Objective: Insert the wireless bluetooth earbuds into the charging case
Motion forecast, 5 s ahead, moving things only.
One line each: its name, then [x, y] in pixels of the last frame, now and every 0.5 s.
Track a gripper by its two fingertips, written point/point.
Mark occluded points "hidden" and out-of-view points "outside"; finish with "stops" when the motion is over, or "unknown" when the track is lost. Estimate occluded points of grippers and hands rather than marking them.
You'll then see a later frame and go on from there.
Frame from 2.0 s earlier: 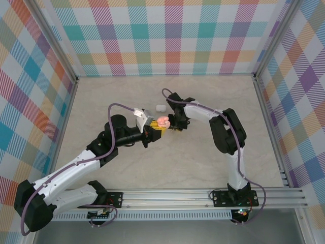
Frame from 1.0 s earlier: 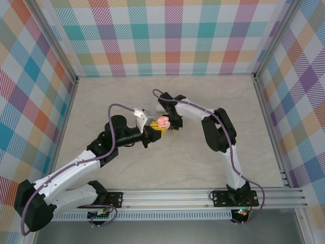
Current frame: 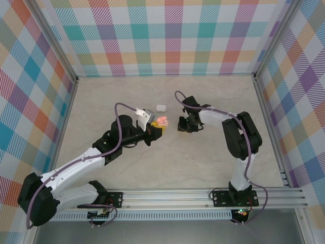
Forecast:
pink round charging case: [162, 121] [164, 126] [167, 129] stops
robot's left gripper: [162, 126]/[164, 128] [163, 131]/[166, 132] [166, 134]/[168, 136] [170, 133]/[171, 136] [171, 133]/[173, 136] [172, 133]/[173, 135] stops
robot's right gripper: [180, 130]/[182, 130] [184, 127]/[187, 128] [183, 120]/[185, 120] [174, 126]/[177, 125] [173, 126]/[175, 125] [172, 126]/[175, 125] [172, 127]/[175, 126] [172, 128]/[175, 126] [170, 128]/[174, 126] stops

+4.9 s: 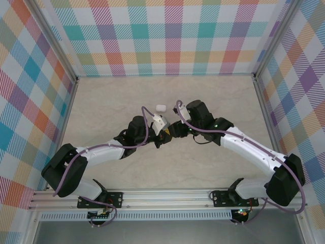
pink round charging case: [169, 130] [171, 130] [177, 129] [181, 129] [179, 126] [176, 121] hidden hidden hidden [167, 129] [167, 129]
robot's left gripper: [173, 131]/[175, 134] [174, 132]/[175, 134] [177, 133]/[177, 136] [180, 133]/[181, 136] [183, 135]/[183, 138] [175, 125]/[177, 126] [167, 130]/[169, 130] [161, 131]/[170, 129] [133, 118]/[147, 119] [105, 120]/[123, 120] [108, 121]/[125, 122]
robot's right gripper: [169, 129]/[175, 126] [172, 125]/[179, 123] [188, 121]/[192, 121] [179, 126]/[181, 126] [181, 123]/[182, 122] [191, 124]/[196, 123] [195, 126]/[200, 126] [196, 126]/[203, 126] [216, 121]/[226, 121] [225, 118]/[238, 120] [222, 115]/[235, 116]

